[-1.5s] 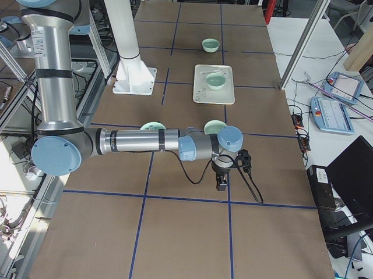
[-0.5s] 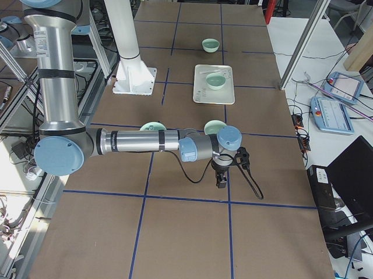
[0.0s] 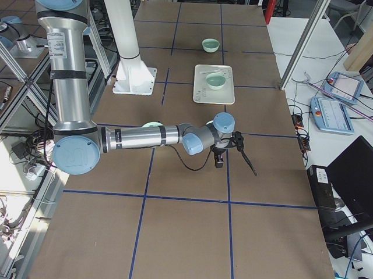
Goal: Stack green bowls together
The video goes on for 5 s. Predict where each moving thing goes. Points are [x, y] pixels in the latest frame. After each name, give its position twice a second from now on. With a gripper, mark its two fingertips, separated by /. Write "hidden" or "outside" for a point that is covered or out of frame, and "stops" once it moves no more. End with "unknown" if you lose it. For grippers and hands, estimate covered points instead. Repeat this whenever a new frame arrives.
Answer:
green bowl: [216, 130] [217, 131] [217, 131] [217, 131] [218, 114] [219, 96] [218, 86] [216, 79] stops
right gripper: [219, 168]/[219, 164] [218, 161]/[219, 157] [218, 154]/[218, 149] [217, 146]/[217, 142] [216, 128]/[217, 125] [216, 110]/[216, 107] [213, 95]/[214, 93] [211, 84]/[212, 83] stops

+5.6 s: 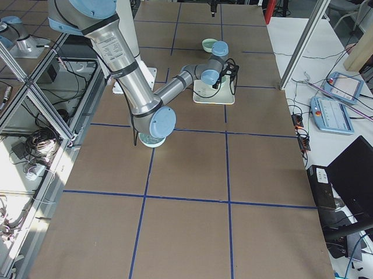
green bowl: [210, 45] [210, 45] [210, 45] [212, 47] [215, 49] [218, 52] [218, 60] [217, 70] [217, 74] stops
right gripper: [214, 89]/[217, 85] [217, 103]/[219, 99] [218, 108]/[220, 104] [218, 110]/[220, 106] [219, 111]/[221, 107] [220, 113]/[222, 109] [220, 118]/[222, 114] [220, 124]/[222, 120] stops
left gripper: [213, 17]/[213, 15] [214, 30]/[214, 28] [213, 40]/[213, 37] [214, 44]/[214, 42] [215, 47]/[215, 44] [217, 49]/[217, 47] [216, 57]/[216, 55] [215, 67]/[215, 65] [215, 70]/[214, 68] [215, 70]/[214, 67] [216, 64]/[215, 61]

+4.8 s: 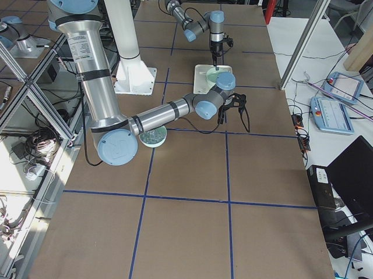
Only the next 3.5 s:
right gripper: [220, 124]/[222, 120] [222, 129]/[224, 125] [227, 143]/[228, 139] [232, 163]/[232, 160] [231, 173]/[231, 170] [228, 180]/[228, 177] stops
left gripper: [216, 70]/[214, 67] [217, 57]/[216, 54] outside outside outside outside outside outside

